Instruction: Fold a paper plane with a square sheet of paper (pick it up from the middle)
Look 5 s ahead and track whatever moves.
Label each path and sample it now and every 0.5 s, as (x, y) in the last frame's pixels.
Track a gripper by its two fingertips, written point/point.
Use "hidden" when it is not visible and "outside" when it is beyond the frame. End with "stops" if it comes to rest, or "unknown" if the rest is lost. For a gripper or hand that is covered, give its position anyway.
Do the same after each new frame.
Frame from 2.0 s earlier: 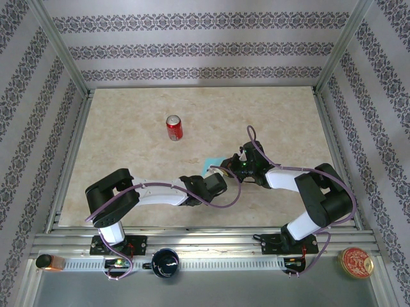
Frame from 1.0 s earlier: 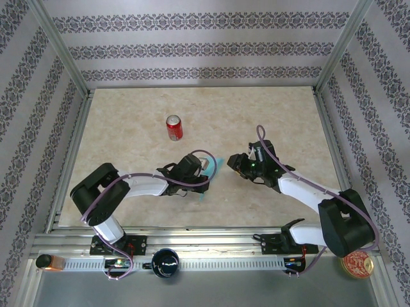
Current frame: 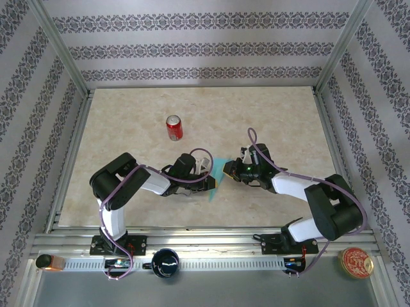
robot's right gripper: (222, 169)/(224, 171) (218, 170)/(219, 171) (219, 168)/(219, 169) (220, 167)/(220, 168) (219, 168)/(220, 169) (216, 170)/(217, 170) (214, 170)/(215, 170) (217, 173)/(218, 174) stops

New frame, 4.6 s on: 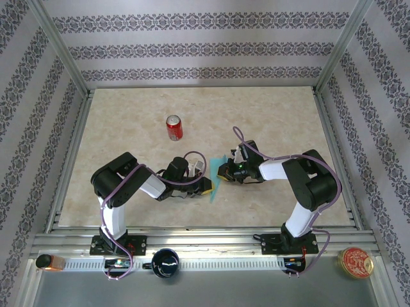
robot's left gripper: (214, 188)/(214, 188) (213, 192)/(215, 191) (213, 195)/(214, 195) (211, 198)/(212, 198) (207, 203)/(209, 202) (219, 186)/(220, 186) (217, 191)/(217, 191) (210, 199)/(211, 199) (206, 198)/(206, 198) (218, 184)/(218, 184) (214, 186)/(214, 186)

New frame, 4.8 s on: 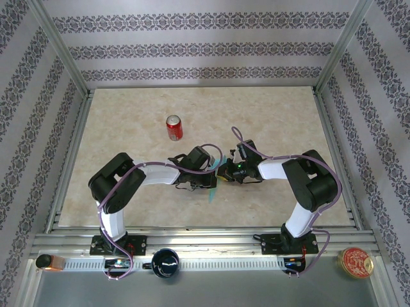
light blue folded paper: (217, 174) (214, 177) (212, 180) (211, 181) stops
robot's left gripper: (215, 185)/(215, 185) (211, 191)/(211, 191) (210, 192)/(210, 192) (210, 193)/(210, 193) (212, 193)/(212, 193) (212, 193)/(212, 193) (212, 193)/(212, 193) (208, 196)/(209, 196) (218, 194)/(219, 194) (212, 203)/(212, 203) (202, 212)/(202, 212)
robot's right gripper: (217, 175)/(218, 175) (218, 167)/(218, 167) (212, 175)/(213, 176) (216, 176)/(217, 177) (221, 171)/(223, 172) (233, 162)/(234, 163) (222, 161)/(222, 162) (221, 168)/(222, 168) stops

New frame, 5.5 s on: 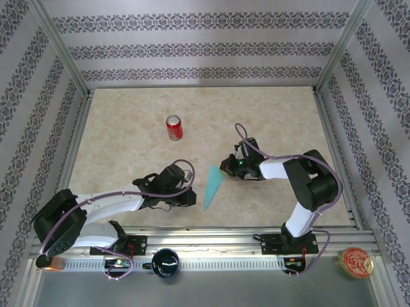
robot's left gripper: (195, 201)/(196, 201) (201, 189)/(203, 188) (204, 192)/(208, 191) (208, 192)/(212, 191) (213, 189)/(213, 189) (209, 179)/(209, 179) (203, 181)/(203, 181) (202, 184)/(205, 184) (202, 185)/(206, 186) (204, 185)/(207, 185) (206, 186)/(209, 186)
robot's right gripper: (220, 168)/(221, 169) (221, 162)/(223, 163) (228, 175)/(230, 177) (226, 176)/(229, 178) (225, 176)/(228, 179) (219, 167)/(224, 171) (214, 174)/(215, 175) (213, 176)/(214, 176) (213, 177)/(214, 178) stops

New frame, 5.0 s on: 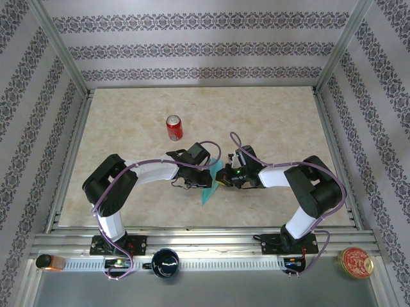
light blue folded paper: (211, 178) (211, 178) (211, 178) (204, 174) (196, 173) (195, 174) (195, 173) (196, 172) (193, 170) (193, 168) (192, 167)
robot's left gripper: (206, 186)/(209, 186) (207, 187)/(209, 187) (207, 188)/(209, 188) (202, 180)/(203, 180) (190, 178)/(191, 178) (190, 181)/(192, 181) (189, 181)/(194, 181) (189, 179)/(196, 179) (188, 176)/(196, 176) (188, 164)/(198, 163) (162, 161)/(173, 159)
robot's right gripper: (215, 179)/(215, 179) (215, 180)/(215, 180) (215, 180)/(215, 180) (215, 172)/(220, 176) (222, 171)/(227, 175) (223, 171)/(228, 175) (223, 171)/(228, 175) (225, 172)/(230, 176) (230, 167)/(235, 171) (241, 161)/(247, 165) (257, 155)/(269, 159)

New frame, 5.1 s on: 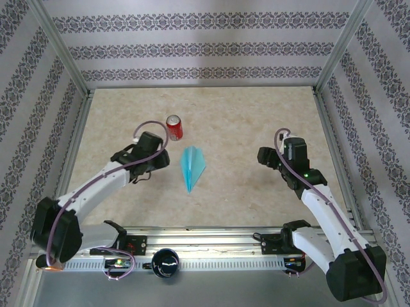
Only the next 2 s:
robot's left gripper: (151, 162)/(164, 158) (106, 163)/(129, 157) (121, 150)/(143, 150) (118, 146)/(140, 144) unknown
robot's right gripper: (262, 151)/(279, 155) (263, 144)/(281, 144) (264, 141)/(286, 141) (268, 139)/(290, 140) unknown

